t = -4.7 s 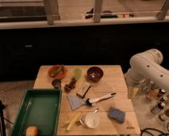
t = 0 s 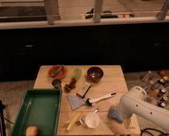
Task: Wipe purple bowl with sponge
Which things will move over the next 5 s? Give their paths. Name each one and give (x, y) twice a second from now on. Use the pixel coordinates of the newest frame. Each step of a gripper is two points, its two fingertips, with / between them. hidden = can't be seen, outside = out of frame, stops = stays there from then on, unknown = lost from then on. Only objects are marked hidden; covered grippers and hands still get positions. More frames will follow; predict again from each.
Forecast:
blue-grey sponge: (116, 115) (116, 115) (116, 115) (116, 114) (115, 112) (113, 109) (111, 105) (110, 102) (108, 99) (107, 96) (105, 93)
robot's right gripper: (126, 126)/(112, 108) (125, 127)/(111, 110) (123, 126)/(112, 108) (122, 126)/(114, 106) (120, 127)/(115, 107) (117, 122)/(114, 109) (116, 116)/(116, 114) (117, 115)/(116, 114) (117, 109)/(117, 107) (112, 100)/(111, 99) (106, 94)/(106, 93)

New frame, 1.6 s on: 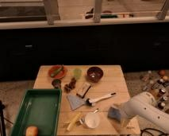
blue-grey sponge: (116, 114) (114, 111) (113, 108) (111, 105) (109, 102) (108, 99) (106, 95) (105, 92) (103, 90) (102, 87) (101, 85)
robot's right gripper: (122, 126)/(115, 106) (119, 127)/(115, 107) (117, 121)/(114, 110) (116, 115)/(116, 114) (117, 114)/(117, 113) (117, 108)/(117, 107) (111, 100)/(111, 98) (106, 94)/(105, 92) (103, 89)/(102, 88) (101, 85)/(101, 84) (100, 80)/(100, 79)

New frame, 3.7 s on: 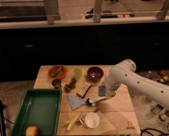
blue-grey sponge: (104, 91) (103, 89) (102, 87) (101, 84) (100, 82) (99, 80) (98, 78) (97, 75) (96, 73) (95, 71) (94, 69)
robot's right gripper: (105, 92)/(104, 91) (102, 87)/(102, 86) (101, 83)/(100, 82) (99, 79)/(99, 78) (98, 75)/(97, 74) (97, 72)/(96, 71) (96, 69)/(96, 68) stops

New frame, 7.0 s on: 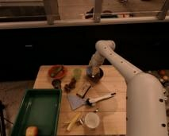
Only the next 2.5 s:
blue-grey sponge: (91, 71) (94, 72) (94, 70) (91, 67) (88, 73) (92, 74)
robot's right gripper: (91, 72)/(91, 71) (95, 74)/(95, 73) (98, 71)/(97, 70) (92, 69)/(92, 68) (89, 73)/(89, 73) (93, 75)/(93, 74)

